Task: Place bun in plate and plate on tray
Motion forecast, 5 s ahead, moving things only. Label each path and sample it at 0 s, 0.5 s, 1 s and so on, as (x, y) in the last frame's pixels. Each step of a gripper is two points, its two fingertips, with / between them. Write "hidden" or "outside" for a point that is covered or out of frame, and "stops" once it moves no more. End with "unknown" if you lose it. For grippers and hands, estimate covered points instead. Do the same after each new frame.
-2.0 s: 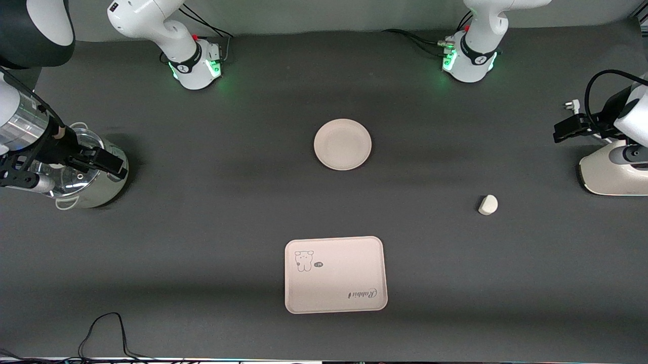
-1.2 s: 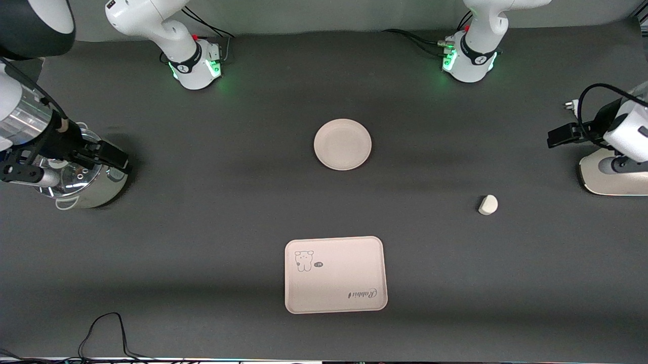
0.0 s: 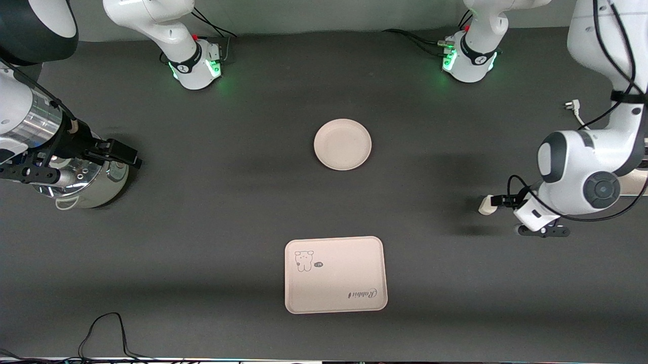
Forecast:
small white bun: (488, 204) (488, 204) (488, 204) (490, 204) (497, 196) (479, 173) (413, 153) (367, 148) (346, 150) (341, 146) (340, 146)
robot's left gripper: (496, 203)/(526, 203) (482, 207)/(509, 208) (475, 202)/(498, 204) (485, 204)/(491, 205) (498, 193)/(501, 193) (483, 165)/(487, 165) (412, 152)/(415, 152) (369, 152)/(372, 151) (352, 156)/(355, 155) (346, 149)/(357, 146) (342, 151)/(366, 144)
robot's right gripper: (105, 162)/(139, 165) (113, 161)/(146, 164) (118, 161)/(152, 164) (125, 164)/(158, 167) (127, 163)/(159, 166) (128, 163)/(161, 165) (132, 164)/(164, 167) (149, 165)/(180, 167) (178, 167)/(207, 169) (226, 165)/(254, 166) (264, 157)/(290, 157)

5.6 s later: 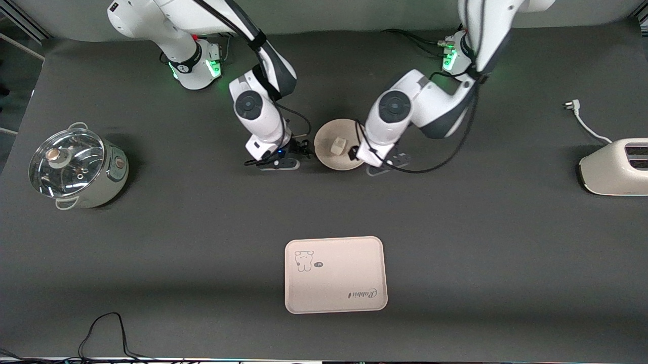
small white bun: (338, 146) (338, 146) (336, 147) (334, 165) (329, 200) (320, 264) (326, 284) (337, 289) (347, 295) stops
round beige plate: (342, 144) (342, 144) (341, 145) (339, 163) (334, 199) (326, 264) (328, 281) (333, 280) (338, 279) stops
robot's left gripper: (356, 157)/(382, 149) (446, 191)/(477, 182) (501, 201)/(535, 194) (513, 211)/(547, 204) (529, 210)/(565, 204) (543, 202)/(580, 197) (550, 188)/(588, 182) (548, 152)/(586, 146) stops
robot's right gripper: (284, 157)/(308, 156) (300, 150)/(322, 148) (314, 151)/(319, 150) (312, 157)/(314, 157) (308, 185)/(309, 185) (291, 256)/(293, 257) (310, 271)/(312, 271) (300, 271)/(313, 275) (246, 238)/(277, 247) (129, 201)/(164, 209) (104, 178)/(138, 184)

